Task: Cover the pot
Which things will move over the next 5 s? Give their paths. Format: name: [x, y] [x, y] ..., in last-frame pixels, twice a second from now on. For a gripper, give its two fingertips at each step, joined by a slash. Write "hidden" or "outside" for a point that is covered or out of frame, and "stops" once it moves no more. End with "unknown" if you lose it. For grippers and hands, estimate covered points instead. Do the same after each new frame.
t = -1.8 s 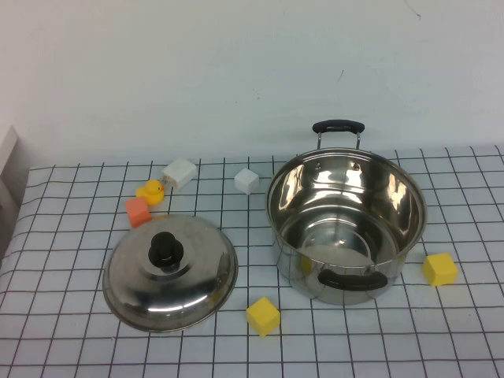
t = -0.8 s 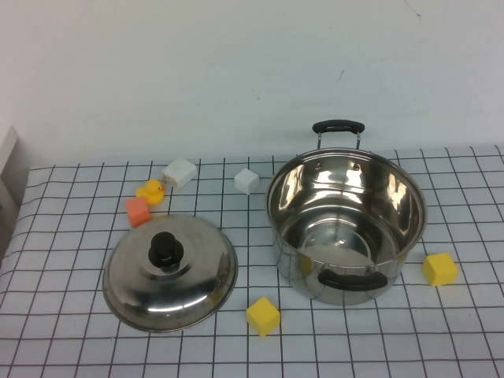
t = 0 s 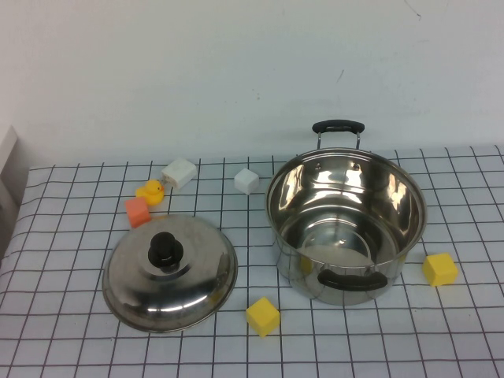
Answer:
steel pot lid with black knob: [170, 272] [170, 272] [170, 272] [170, 272] [170, 272] [169, 271] [189, 184] [315, 174] [348, 192] [351, 204] [355, 207]
robot's left gripper: outside outside [2, 89]/[2, 89] [132, 176]/[166, 183] [152, 220]/[185, 225] [158, 237]/[177, 238] [152, 143]/[174, 146] [326, 118]/[349, 127] [350, 148]/[371, 156] [352, 159]/[373, 167] [361, 160]/[381, 169]

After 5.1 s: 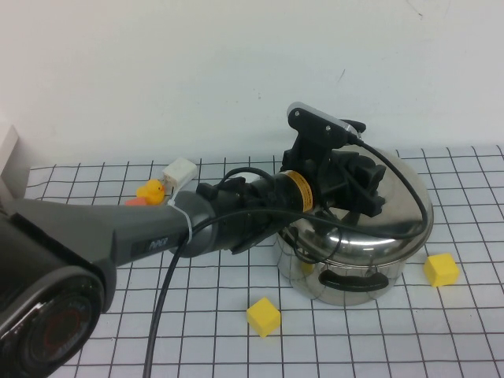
steel pot lid with black knob: [356, 207] [353, 207] [350, 206] [348, 206] stops
robot's left gripper: [360, 160]/[381, 169] [352, 160]/[373, 166] [351, 161]/[372, 169] [349, 167]/[370, 173] [343, 161]/[375, 172] [306, 83]/[329, 90] [169, 57]/[169, 57] [7, 249]/[7, 249] outside outside outside

